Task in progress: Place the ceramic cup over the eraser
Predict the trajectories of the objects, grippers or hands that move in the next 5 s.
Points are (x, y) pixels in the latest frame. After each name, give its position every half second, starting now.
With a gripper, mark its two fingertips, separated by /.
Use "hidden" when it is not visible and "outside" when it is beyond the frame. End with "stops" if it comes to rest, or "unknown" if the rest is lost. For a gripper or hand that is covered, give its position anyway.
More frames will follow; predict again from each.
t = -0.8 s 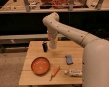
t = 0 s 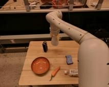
white ceramic cup: (55, 41) (54, 39) (52, 37) (49, 37) (47, 37) (45, 38) (45, 39) (45, 40) (45, 41) (45, 42) (46, 43)
robot's right gripper: (55, 40)/(54, 40) (54, 37)/(53, 37) (52, 36)/(52, 36) (49, 35)/(48, 35) (46, 36)/(46, 36) (45, 37)/(45, 37) (45, 38)/(44, 37) (44, 38)/(44, 38) (44, 39)/(43, 39) (45, 40)/(45, 40) (46, 41)/(45, 41)

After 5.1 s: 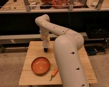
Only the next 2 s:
white ceramic cup: (46, 43) (46, 44) (47, 45) (47, 46) (48, 47)
robot's right gripper: (45, 42)/(45, 41) (46, 43)/(45, 42) (47, 44)/(45, 43) (50, 45)/(43, 43) (52, 46)/(42, 43)

